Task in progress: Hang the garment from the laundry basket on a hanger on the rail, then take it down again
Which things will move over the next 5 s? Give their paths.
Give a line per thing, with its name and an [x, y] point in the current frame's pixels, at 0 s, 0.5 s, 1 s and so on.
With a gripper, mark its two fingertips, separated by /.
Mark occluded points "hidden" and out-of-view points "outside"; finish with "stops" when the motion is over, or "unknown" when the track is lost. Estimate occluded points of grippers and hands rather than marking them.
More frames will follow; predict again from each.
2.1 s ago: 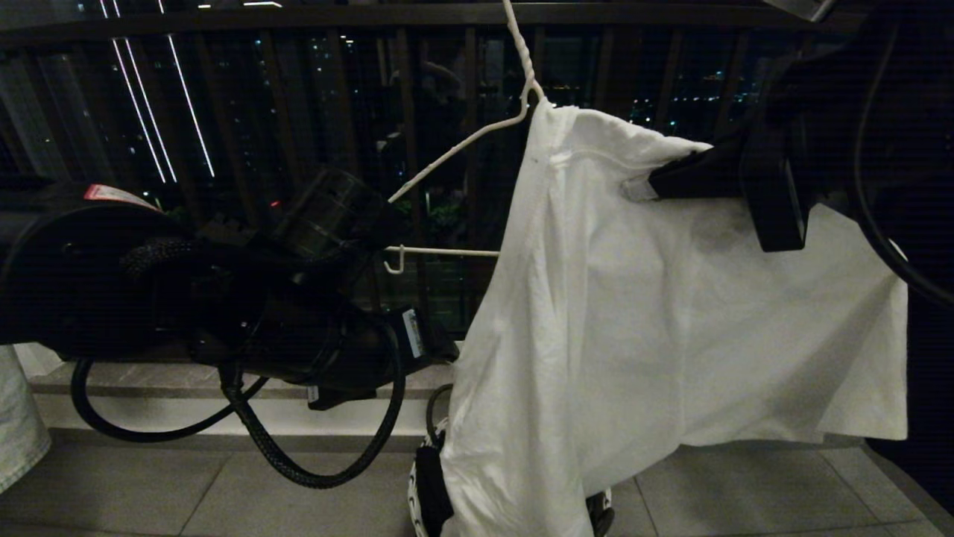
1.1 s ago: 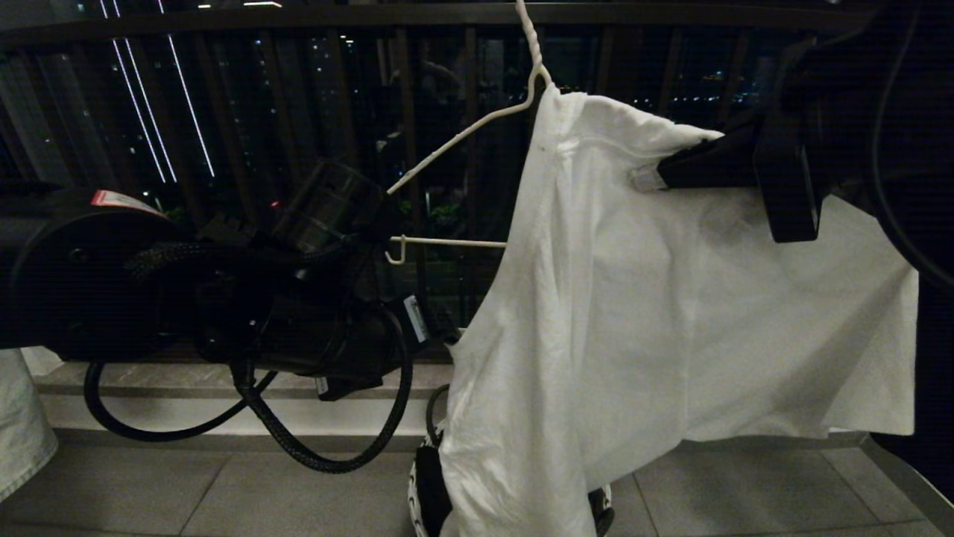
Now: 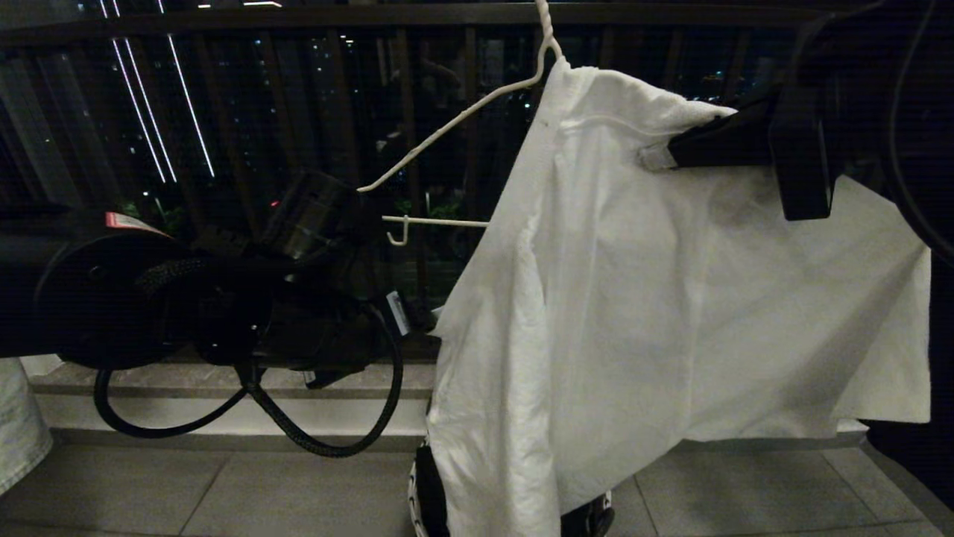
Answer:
white t-shirt: [642, 310] [642, 310] [645, 314] [653, 319] [651, 333] [649, 347] [633, 366] [593, 378] [545, 388] [498, 397] [475, 395]
white wire hanger: [569, 139] [579, 139] [591, 150] [604, 172] [604, 194] [604, 216] [575, 240] [526, 248] [471, 250] [420, 252] [428, 257]
robot's left gripper: [364, 362]/[439, 323] [377, 347]/[415, 326] [377, 329]/[380, 327] [367, 321]/[369, 320] [357, 314]/[360, 312] [343, 301]/[345, 300] [336, 277]/[339, 276] [331, 265]/[333, 263] [310, 250]/[313, 248] [266, 219]/[269, 217] [278, 177]/[281, 175]
robot's right gripper: [648, 149]/[651, 144] [659, 149]/[662, 144] [677, 142]/[681, 137] [704, 137]/[708, 132] [717, 143]/[720, 138] [711, 193]/[714, 187] [687, 223]/[689, 217] [608, 229]/[611, 223] [557, 242]/[560, 238] [509, 263]/[513, 259] [516, 291]/[520, 286]

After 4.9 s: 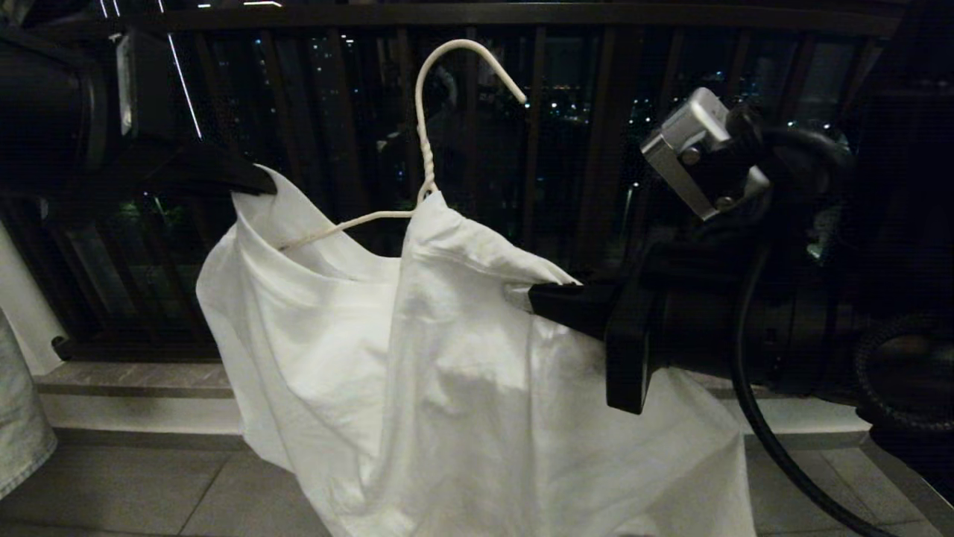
white t-shirt: [477, 397] [460, 382] [435, 368] [407, 364] [424, 367] [431, 366] [444, 364] [443, 362] [445, 363] [445, 376] [456, 392]
white wire hanger: [428, 258] [427, 249] [408, 230] [380, 224] [389, 213] [394, 207] [403, 200] [405, 199] [407, 199] [407, 218] [429, 240]
robot's left gripper: [275, 183]/[278, 181] [333, 133]/[336, 131] [348, 116]/[352, 114] [372, 121]/[376, 119] [386, 137]/[390, 135] [377, 145]/[398, 137] [348, 164]/[424, 137] [280, 146]/[376, 96] [222, 123]/[276, 111] [182, 226]/[184, 228] [192, 242]/[193, 245]
robot's right gripper: [513, 286]/[517, 282] [522, 292]/[526, 287] [503, 280]/[507, 276] [469, 282]/[473, 278] [468, 273]/[472, 269] [472, 262]/[476, 258] [476, 251]/[481, 248] [478, 251]/[482, 247] [482, 245]/[486, 242] [486, 269]/[489, 265] [528, 286]/[529, 283]

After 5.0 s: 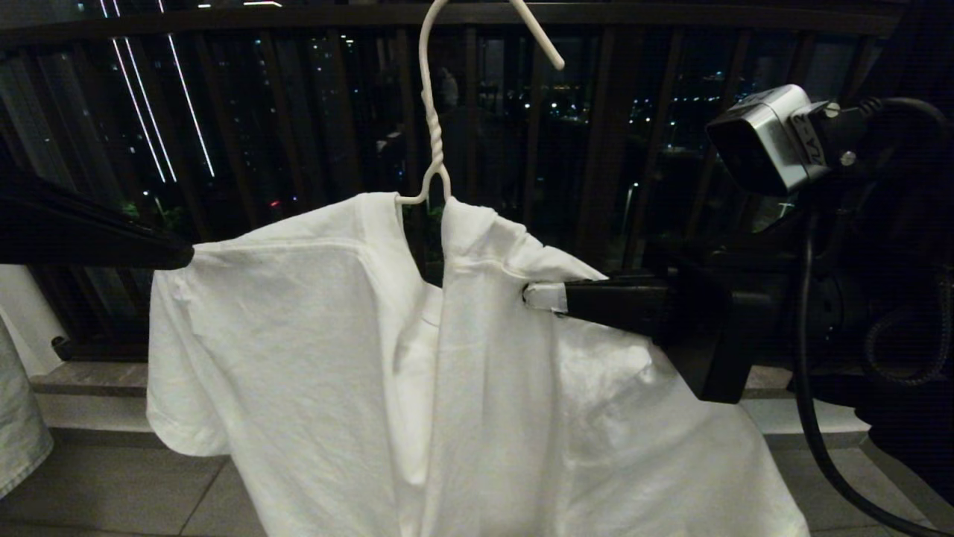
white wire hanger: [429, 240] [441, 252] stops
robot's left gripper: [192, 242]/[193, 245] [211, 263]/[212, 268] [218, 213]/[223, 284] [267, 191]/[269, 282] [313, 213]/[310, 306] [342, 231]/[336, 323] [347, 261]/[342, 314] [346, 282]/[344, 297] stops
robot's right gripper: [528, 286]/[529, 283] [540, 295]/[540, 292] [545, 297]/[545, 293] [546, 297]/[546, 293] [551, 295]/[550, 291] [551, 296]/[550, 292] [551, 294]/[550, 291] [551, 293]/[550, 289] [551, 298]/[548, 281] [552, 311]/[545, 267] [559, 291]/[556, 246]

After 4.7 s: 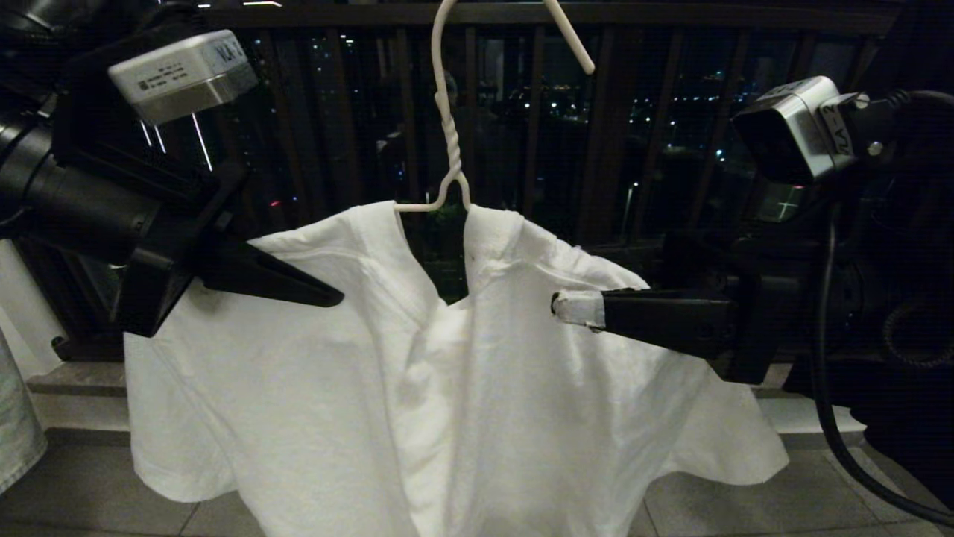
white t-shirt: [449, 392] [449, 392] [449, 392] [435, 384] [427, 368] [424, 373] [420, 377] [417, 379] stops
white wire hanger: [450, 246] [440, 248] [431, 250] [408, 237] [383, 216] [385, 224] [386, 230] [386, 233] stops
robot's left gripper: [341, 281]/[340, 289] [351, 298]/[350, 305] [339, 300]/[338, 307] [309, 295]/[308, 302] [282, 288]/[279, 295] [286, 302]/[283, 308] [291, 303]/[288, 310] [290, 304]/[286, 311] stops
robot's right gripper: [556, 298]/[552, 254] [561, 280]/[562, 238] [569, 217]/[587, 195] [628, 157]/[637, 153] [709, 131]/[709, 132] [795, 162]/[796, 162] [775, 187]/[776, 188] [780, 189]/[781, 189] [786, 186]/[787, 186] [790, 185]/[791, 185] [800, 183]/[801, 183]

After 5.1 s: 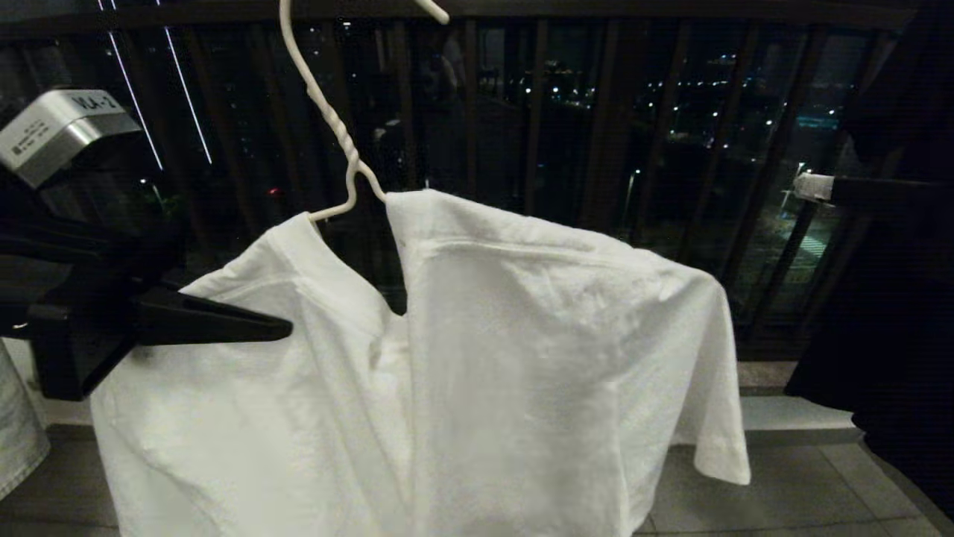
white t-shirt: [414, 385] [409, 383] [398, 382] [398, 383] [398, 385] [398, 386] [397, 389] [388, 396] [366, 398] [348, 378] [349, 354]
white wire hanger: [388, 240] [385, 239] [379, 234] [379, 236] [377, 238] [376, 241] [376, 244] [372, 254] [361, 257] [352, 221] [368, 174]
robot's left gripper: [286, 311]/[283, 318] [284, 309]/[280, 316] [277, 308]/[274, 316] [275, 312]/[272, 320] [273, 318]/[269, 326] [272, 320]/[268, 328] [269, 323]/[265, 331] [268, 339]/[264, 347] [261, 351]/[257, 358] [253, 313]/[250, 319] [290, 240]/[290, 243]
robot's right gripper: [800, 185]/[801, 185] [803, 186]/[804, 186] [804, 185]/[805, 185] [815, 181]/[816, 181] [822, 180]/[823, 179] [826, 178]/[827, 178] [827, 177]/[829, 177] [831, 176]/[832, 176] [832, 174]/[833, 174] [826, 174]/[827, 174] [816, 179]/[817, 179]

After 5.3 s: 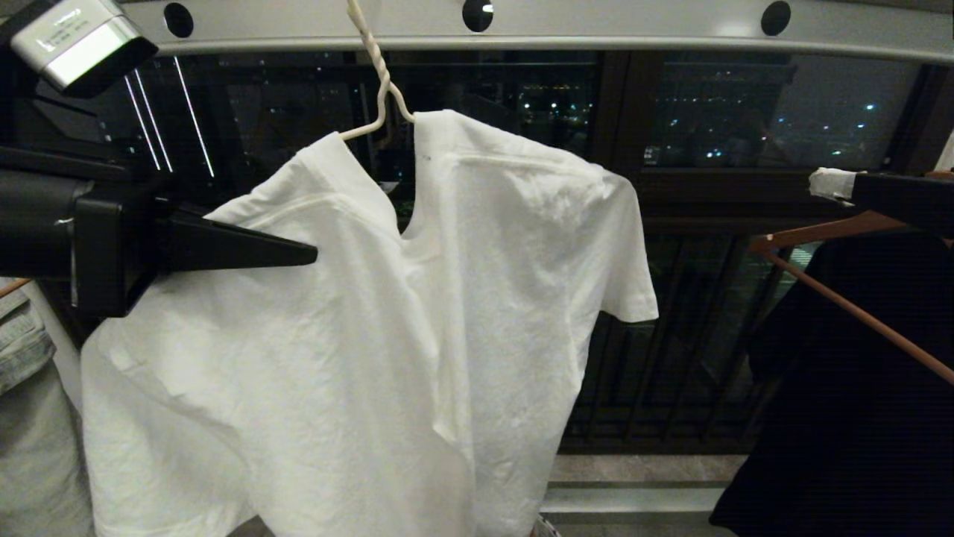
white t-shirt: [362, 346] [357, 354] [371, 346] [382, 349] [388, 357] [406, 369] [424, 382] [429, 386] [431, 388] [457, 388] [482, 388]
white wire hanger: [392, 167] [395, 183] [401, 170] [416, 178] [426, 193] [439, 211] [451, 229] [454, 236] [455, 237] [467, 239] [478, 240]
robot's left gripper: [310, 242]/[311, 245] [315, 251]/[316, 254] [326, 232]/[328, 235] [343, 236]/[346, 238] [354, 246]/[358, 249] [372, 260]/[376, 264] [352, 246]/[377, 276] [300, 243]/[325, 270] [253, 313]/[253, 315] [363, 394]/[365, 396] [399, 389]/[401, 391]
robot's right gripper: [813, 180]/[814, 180] [811, 181]/[812, 181] [812, 183]/[813, 182] [814, 182]/[815, 182] [815, 182]/[816, 181] [814, 182]/[815, 182] [815, 182]/[816, 182] [812, 180]/[813, 180] [781, 195]/[782, 195] [767, 203]/[767, 203] [765, 206]/[766, 206]

